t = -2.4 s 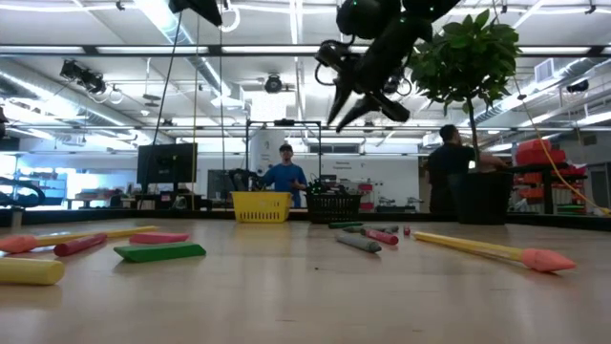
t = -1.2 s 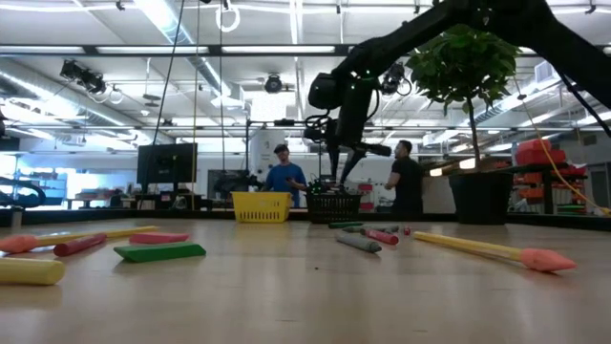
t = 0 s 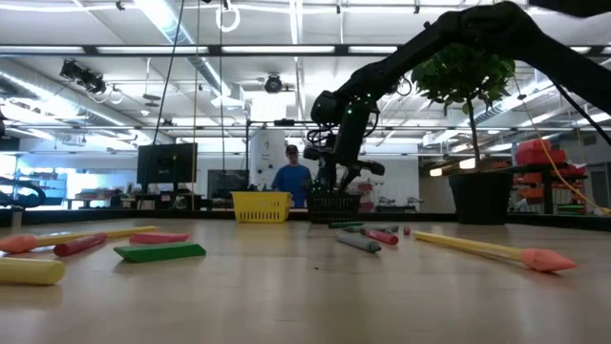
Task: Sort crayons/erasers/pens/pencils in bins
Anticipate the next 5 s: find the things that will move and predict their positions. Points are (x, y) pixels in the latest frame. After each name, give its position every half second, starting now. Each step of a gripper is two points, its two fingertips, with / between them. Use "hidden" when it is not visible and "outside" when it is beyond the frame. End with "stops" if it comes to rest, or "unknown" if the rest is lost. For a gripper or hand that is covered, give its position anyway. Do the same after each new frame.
robot's left gripper: (210, 4)/(211, 3) (210, 4)/(211, 2) outside outside outside outside outside outside outside (258, 12)/(258, 11) (248, 40)/(248, 38)
robot's right gripper: (329, 189)/(335, 191) (321, 189)/(327, 190) (322, 162)/(327, 164) (314, 109)/(319, 112) (356, 56)/(363, 60) (376, 16)/(382, 23) outside outside outside (421, 51)/(437, 63) (377, 56)/(391, 70)

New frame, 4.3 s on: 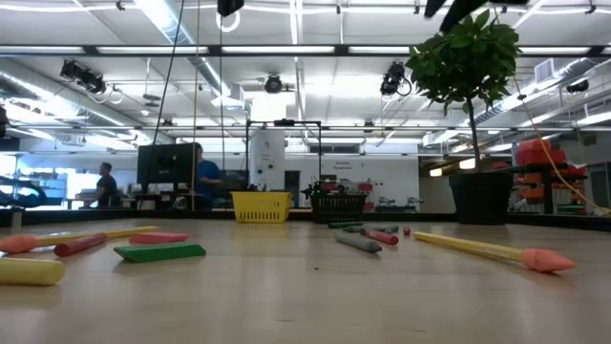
dark green crayon: (346, 225) (346, 225) (346, 225) (346, 225) (346, 225) (346, 225) (346, 225) (346, 225) (348, 225) (351, 210) (351, 160)
robot's left gripper: outside (253, 24)/(254, 23) (241, 40)/(241, 37) (228, 16)/(228, 13) outside (217, 6)/(218, 3) (214, 2)/outside outside (209, 3)/outside stops
robot's right gripper: (429, 19)/(442, 32) (393, 63)/(409, 76) (358, 54)/(371, 70) (313, 89)/(323, 103) (329, 137)/(328, 144) (343, 177)/(333, 179) (330, 209)/(323, 208) (338, 227)/(332, 226) (343, 229)/(339, 228) (341, 220)/(340, 220) (337, 136)/(337, 137)

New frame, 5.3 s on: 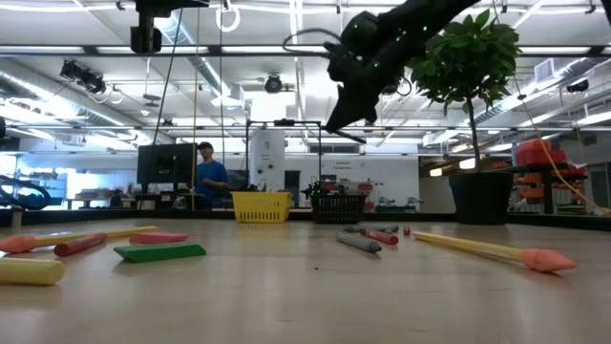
dark green crayon: (347, 136) (358, 114) hidden hidden hidden hidden hidden hidden hidden hidden hidden
robot's left gripper: (209, 6)/(210, 3) (210, 7)/(210, 4) (215, 12)/(216, 7) (214, 10)/(214, 4) (215, 10)/(215, 7) (214, 6)/(214, 4) outside outside outside outside (365, 24)/(367, 18)
robot's right gripper: (327, 126)/(328, 127) (337, 107)/(338, 109) (390, 57)/(392, 59) outside outside outside outside outside outside outside outside

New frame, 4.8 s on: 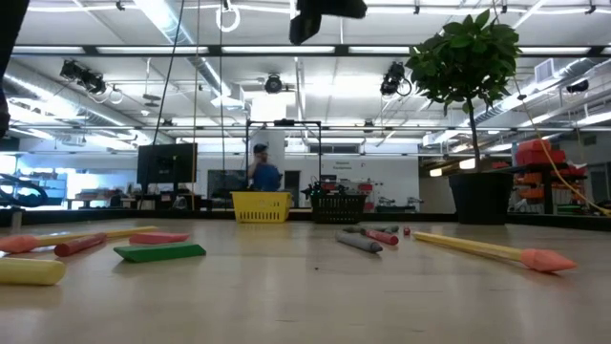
gray crayon: (355, 229) (355, 229) (355, 229) (355, 229) (355, 229) (355, 229) (354, 229) (353, 228) (353, 211) (378, 159) hidden
robot's left gripper: (363, 15)/(365, 10) (365, 57)/(368, 51) (364, 147)/(369, 142) (362, 184)/(367, 180) (360, 216)/(366, 214) (356, 230)/(362, 229) (355, 229)/(361, 229) (352, 231)/(355, 231) (345, 229)/(348, 229) (383, 157)/(385, 154) (483, 18)/(484, 15)

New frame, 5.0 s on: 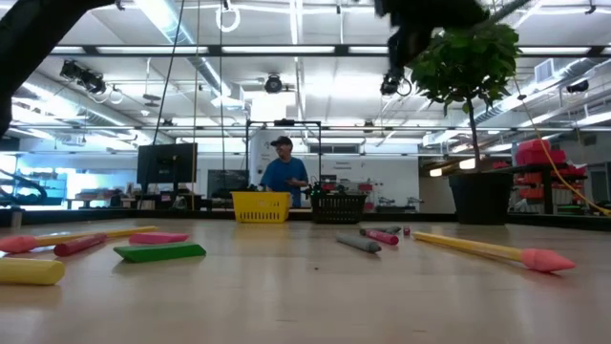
robot's left gripper: (483, 18)/(484, 15) outside outside outside outside outside outside outside outside outside outside

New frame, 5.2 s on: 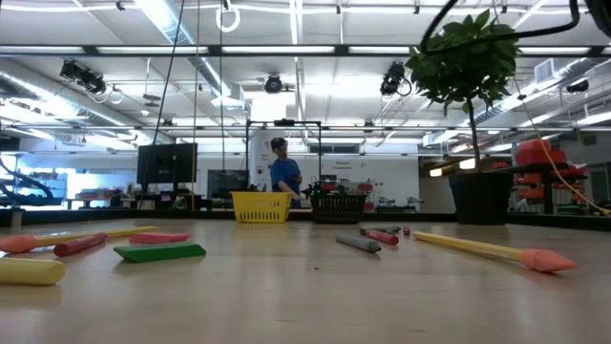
robot's right gripper: outside (447, 37)/(469, 64) (340, 128)/(362, 139) (330, 167)/(349, 175) (329, 164)/(346, 172) (328, 158)/(346, 166) (323, 158)/(351, 169) (370, 193)/(402, 198) (396, 226)/(427, 230) (396, 230)/(426, 234) (400, 231)/(430, 234)

